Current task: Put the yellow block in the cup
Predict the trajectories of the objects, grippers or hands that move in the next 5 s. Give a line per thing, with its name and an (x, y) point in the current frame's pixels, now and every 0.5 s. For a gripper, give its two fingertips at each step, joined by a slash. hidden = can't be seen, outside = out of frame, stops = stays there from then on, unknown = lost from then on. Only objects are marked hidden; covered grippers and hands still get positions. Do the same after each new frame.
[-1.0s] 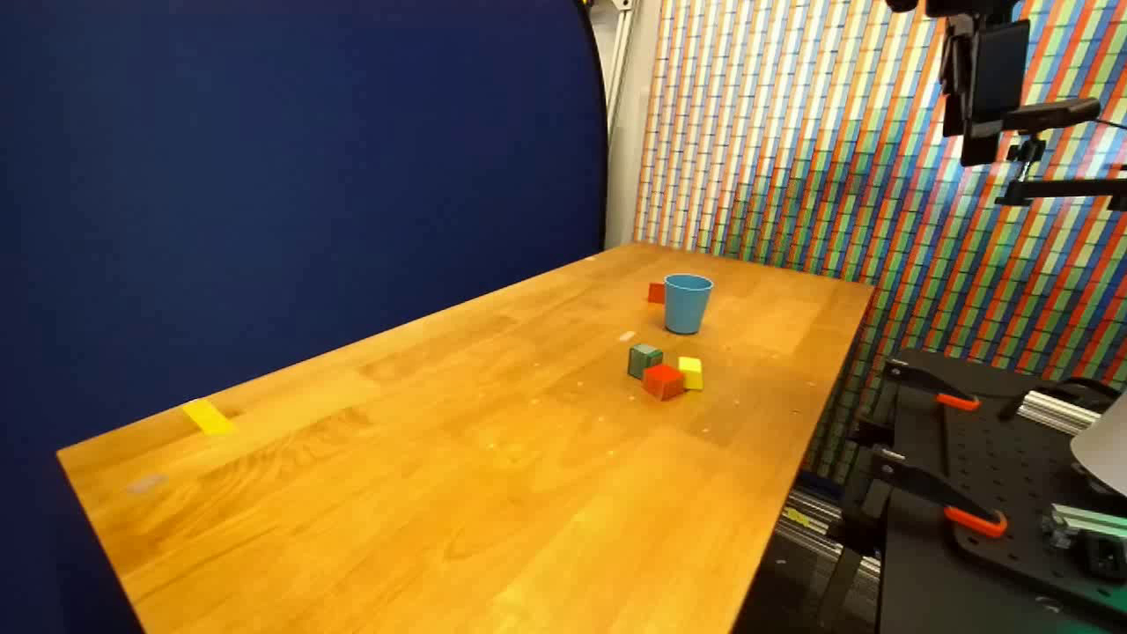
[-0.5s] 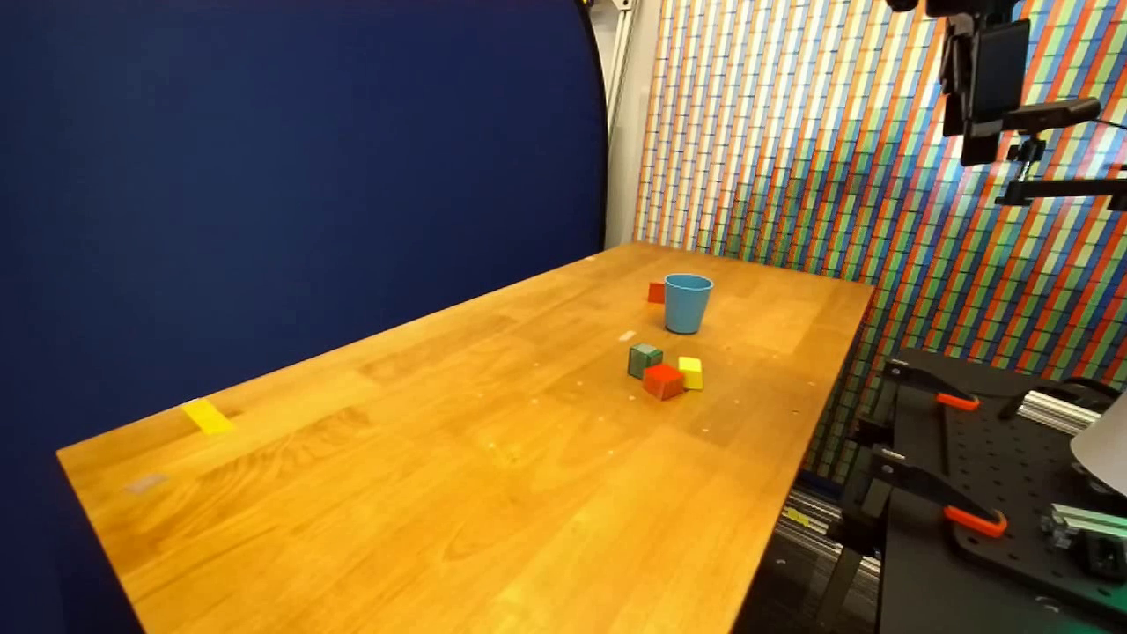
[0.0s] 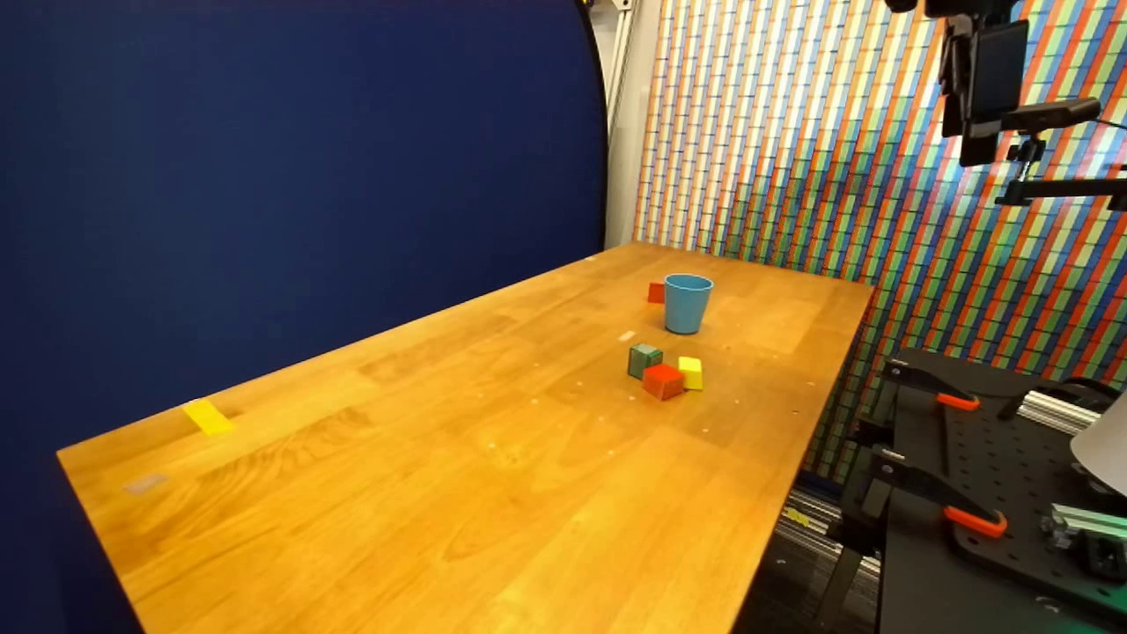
yellow block: (690, 373) (690, 373) (690, 373) (690, 373) (690, 373) (690, 373) (691, 373) (694, 368) (695, 328) (690, 278) (687, 261)
gripper: (953, 133)/(972, 161) (848, 197)/(853, 224) (799, 301)/(800, 330) (770, 359)/(771, 392) (728, 377)/(728, 411) (697, 368)/(698, 402) (680, 367)/(681, 395) (685, 368)/(685, 383) (690, 327)/(689, 341) (682, 270)/(677, 284) (684, 256)/(677, 270)

